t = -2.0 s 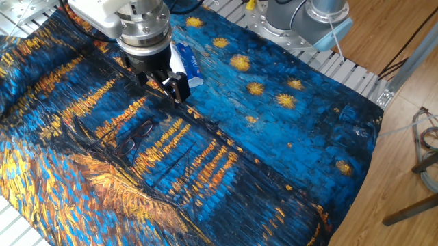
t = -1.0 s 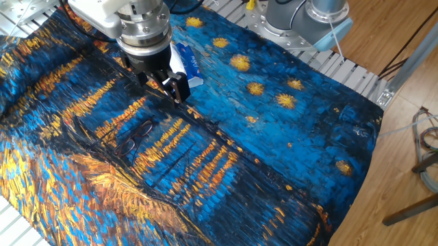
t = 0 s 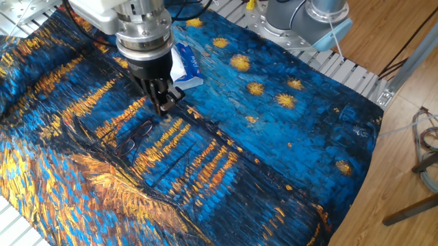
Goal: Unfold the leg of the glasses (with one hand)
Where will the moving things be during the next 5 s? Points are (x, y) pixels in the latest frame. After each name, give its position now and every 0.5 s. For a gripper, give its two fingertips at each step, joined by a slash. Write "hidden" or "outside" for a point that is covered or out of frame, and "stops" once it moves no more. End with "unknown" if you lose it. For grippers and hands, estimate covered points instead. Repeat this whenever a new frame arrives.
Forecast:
gripper: (162, 110)/(161, 109) (162, 112)/(161, 111) (161, 109)/(161, 109) (161, 102)/(160, 102) (167, 96)/(167, 96) (166, 94)/(166, 94) (163, 94)/(163, 94) (164, 95)/(163, 95) (160, 98)/(160, 98) (158, 85)/(157, 84) (160, 75)/(160, 75)

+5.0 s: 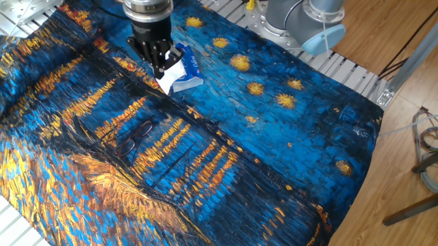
gripper: (160, 76)/(159, 76) (159, 74)/(159, 74) (157, 76)/(156, 76) (153, 78)/(152, 78) (140, 89)/(140, 89) (128, 111)/(128, 111) (123, 126)/(122, 126) (126, 132)/(124, 131) (131, 130)/(126, 127) (131, 132)/(123, 127) (130, 139)/(121, 134)

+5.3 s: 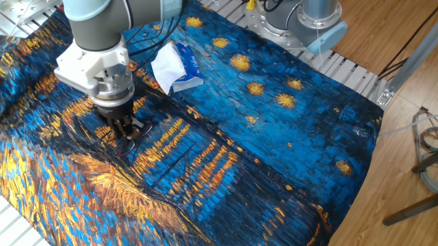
dark-framed glasses: (132, 137) (132, 137) (133, 136) (134, 134) (138, 125) (143, 116) (146, 112) (146, 112) (148, 111) (152, 107) (156, 100)
gripper: (130, 142)/(121, 137) (128, 144)/(121, 141) (125, 142)/(124, 141) (125, 138)/(125, 138) (126, 129)/(126, 129) (130, 117)/(130, 116) (132, 112)/(132, 112) (132, 112)/(132, 112) (132, 120)/(132, 120) (135, 119)/(135, 119) (140, 101)/(140, 101)

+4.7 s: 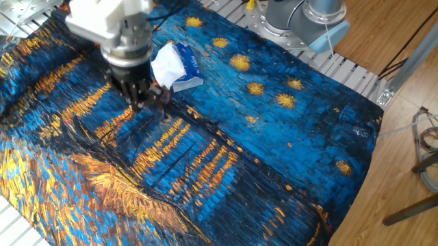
dark-framed glasses: (154, 105) (158, 96) (162, 96) (153, 109) (144, 121) (133, 134) (129, 140) (123, 145) (117, 151) (114, 154) (112, 155)
gripper: (138, 110)/(137, 110) (141, 98)/(141, 98) (143, 98)/(143, 98) (136, 108)/(135, 108) (126, 119)/(126, 119) (117, 132)/(117, 131) (116, 134)/(115, 134) (109, 140)/(109, 139) (104, 144)/(103, 144) (100, 147)/(99, 147) (99, 148)/(98, 148)

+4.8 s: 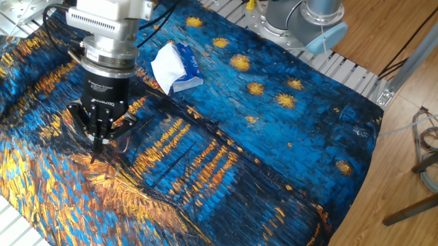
dark-framed glasses: (112, 155) (112, 155) (113, 155) (119, 156) (125, 156) stops
gripper: (99, 148)/(98, 148) (99, 147)/(98, 146) (99, 145)/(98, 145) (102, 146)/(102, 146) (109, 146)/(101, 143) (116, 144)/(103, 140) (116, 138)/(106, 135) (117, 137)/(110, 134) (126, 136)/(120, 133) (129, 137)/(125, 136) (130, 134)/(130, 134)

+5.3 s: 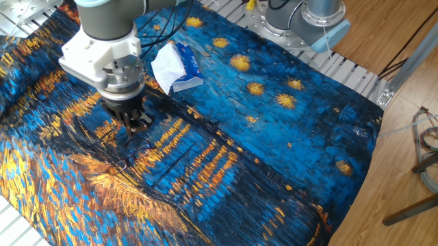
gripper: (132, 133)/(132, 133) (134, 134)/(133, 134) (125, 138)/(125, 138) (125, 151)/(125, 151) (125, 154)/(124, 154) (123, 151)/(123, 151) (123, 152)/(122, 151) (124, 155)/(124, 155) (130, 150)/(130, 150) (136, 142)/(136, 141) (142, 132)/(142, 132)

